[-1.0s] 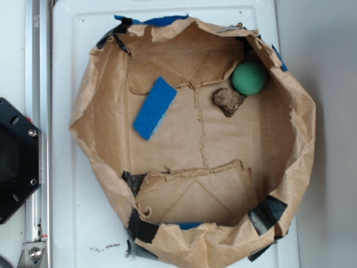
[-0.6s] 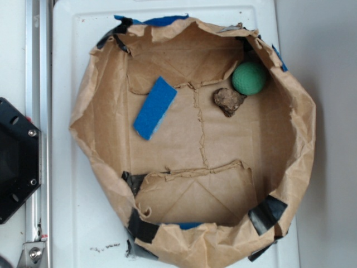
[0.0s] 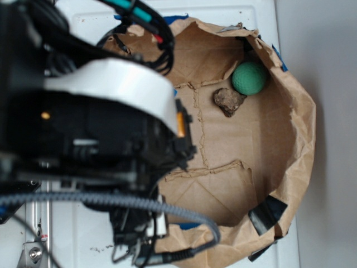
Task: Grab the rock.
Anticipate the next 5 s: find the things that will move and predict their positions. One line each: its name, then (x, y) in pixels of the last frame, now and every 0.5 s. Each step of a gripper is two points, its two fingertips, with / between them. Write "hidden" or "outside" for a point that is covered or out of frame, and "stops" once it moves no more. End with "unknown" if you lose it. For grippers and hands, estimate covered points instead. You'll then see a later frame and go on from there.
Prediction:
robot's right gripper: (143, 122)/(154, 199) (145, 111)/(171, 167) (180, 103)/(206, 155) (224, 92)/(245, 140) (233, 92)/(253, 137) (228, 91)/(244, 138) (213, 70)/(231, 116) (200, 67)/(219, 110) (212, 90)/(229, 134) (232, 91)/(251, 135) (239, 85)/(258, 129)

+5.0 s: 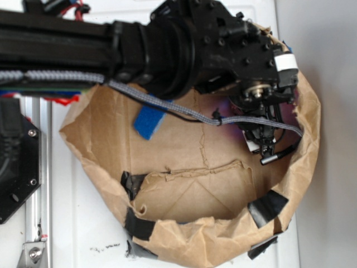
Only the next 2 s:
robot's right gripper: (239, 85)/(258, 129) (232, 80)/(249, 122) (231, 88)/(243, 121) (222, 96)/(233, 131) (202, 106)/(213, 150)

